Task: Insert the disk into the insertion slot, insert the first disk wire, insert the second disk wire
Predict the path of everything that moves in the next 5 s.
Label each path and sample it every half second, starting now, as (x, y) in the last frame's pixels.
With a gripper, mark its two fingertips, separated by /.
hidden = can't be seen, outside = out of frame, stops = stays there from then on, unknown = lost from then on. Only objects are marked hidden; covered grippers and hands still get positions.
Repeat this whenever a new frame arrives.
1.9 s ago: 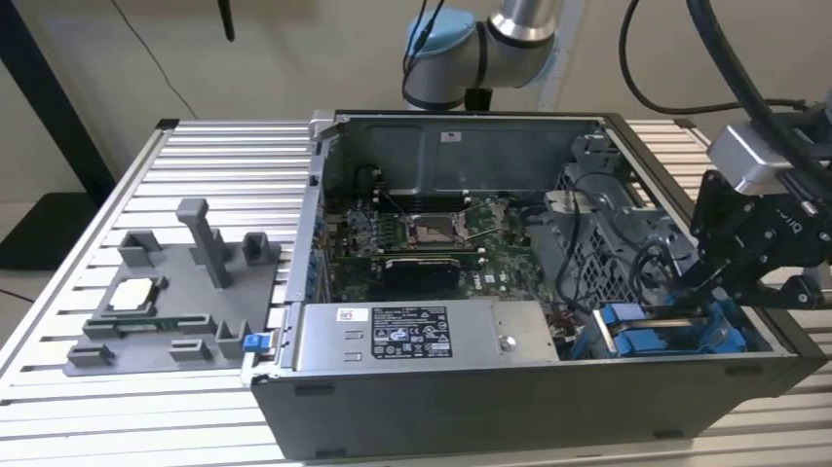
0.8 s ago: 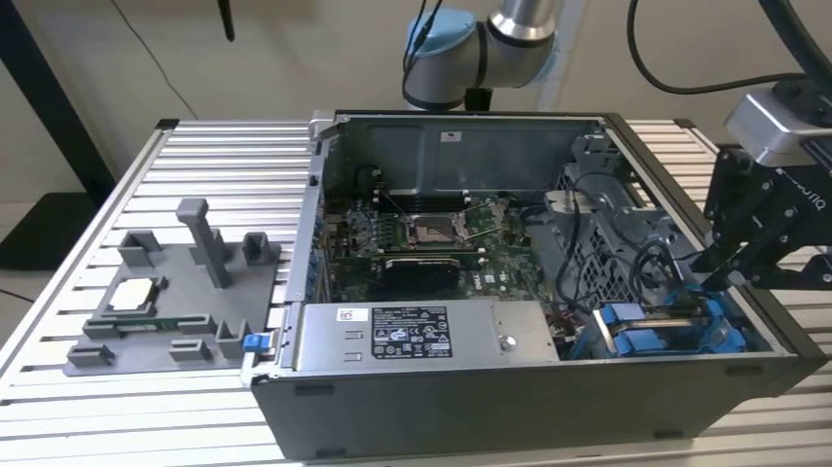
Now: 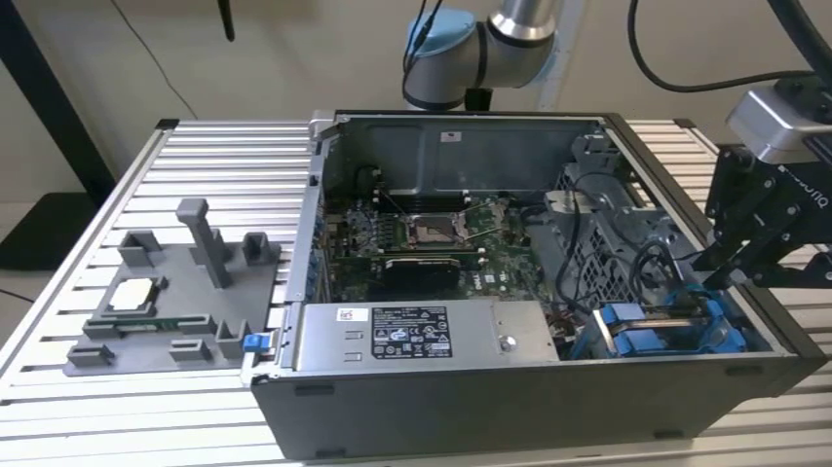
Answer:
gripper: (693, 230)/(750, 313) (694, 228)/(751, 311) (696, 227)/(754, 311) (700, 227)/(758, 310) (704, 227)/(763, 310) (707, 226)/(766, 310) (707, 226)/(766, 309) (711, 225)/(770, 308) (712, 224)/(771, 307) stops

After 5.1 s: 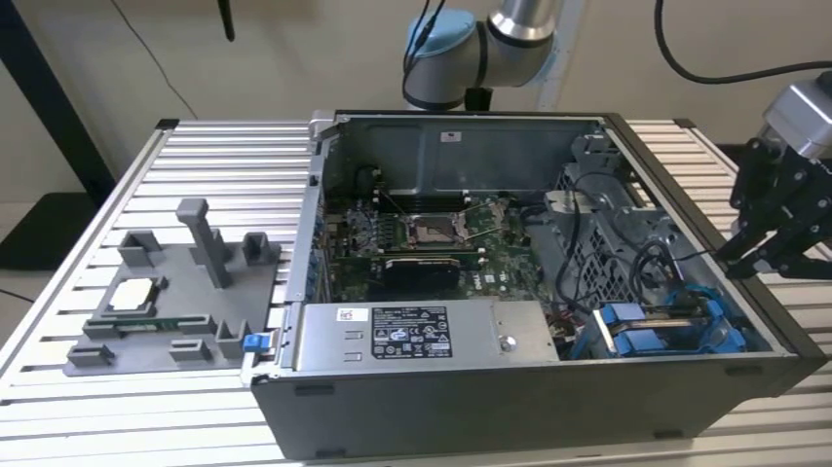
gripper: (716, 219)/(773, 303) (719, 219)/(777, 303) (724, 222)/(783, 307) (726, 222)/(783, 308) (728, 223)/(782, 309) (729, 223)/(780, 309) (728, 222)/(778, 308) (727, 221)/(776, 307) (727, 219)/(774, 305) (738, 266)/(738, 266) (737, 265)/(737, 265)

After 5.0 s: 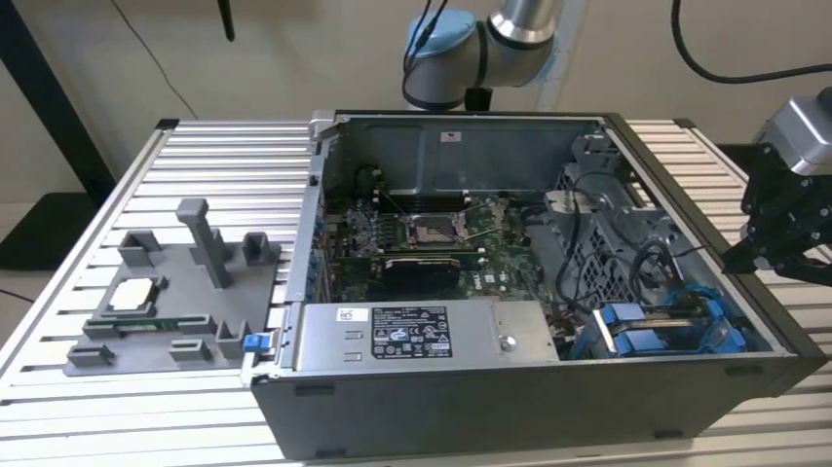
black disk cable: (672, 269) (668, 265) (662, 264) (657, 263) (652, 264) stops
gripper: (737, 265)/(737, 265) (727, 261)/(727, 261) (713, 255)/(713, 255) (695, 255)/(695, 255) (673, 256)/(673, 256) (657, 256)/(657, 256) (657, 257)/(657, 257) (660, 265)/(660, 265) (663, 275)/(663, 275) stops

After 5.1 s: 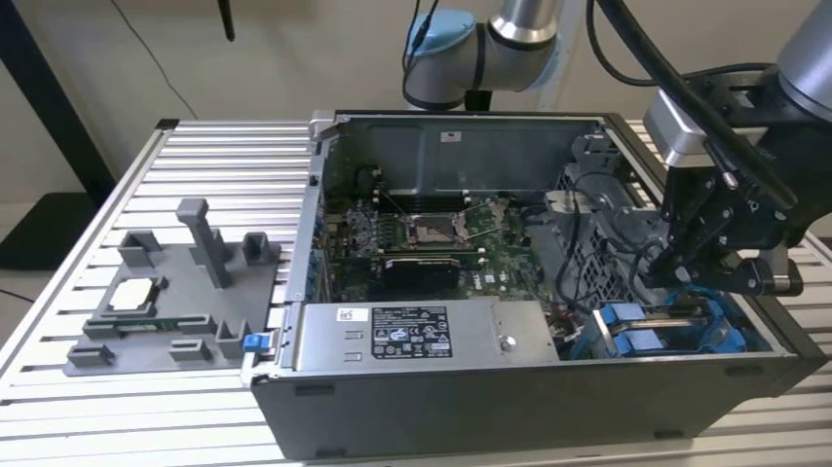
gripper: (664, 277)/(664, 277) (664, 278)/(664, 278) (662, 284)/(662, 284) (660, 289)/(660, 289) (665, 292)/(665, 292) (667, 294)/(667, 294) (668, 295)/(668, 295) stops

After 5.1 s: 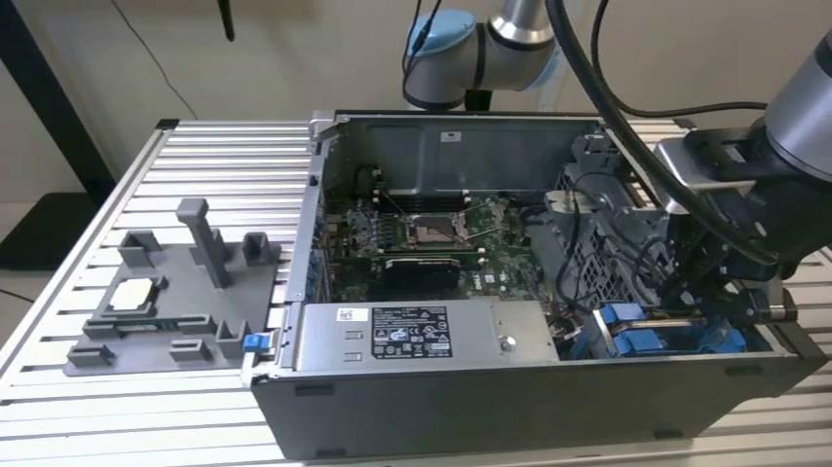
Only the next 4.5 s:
gripper: (672, 300)/(672, 300) (669, 299)/(669, 299) (670, 299)/(670, 299) (670, 300)/(670, 300) (670, 300)/(670, 300) (669, 301)/(669, 301) (655, 259)/(695, 343) (660, 250)/(702, 335) (670, 236)/(714, 321) (682, 217)/(730, 304)

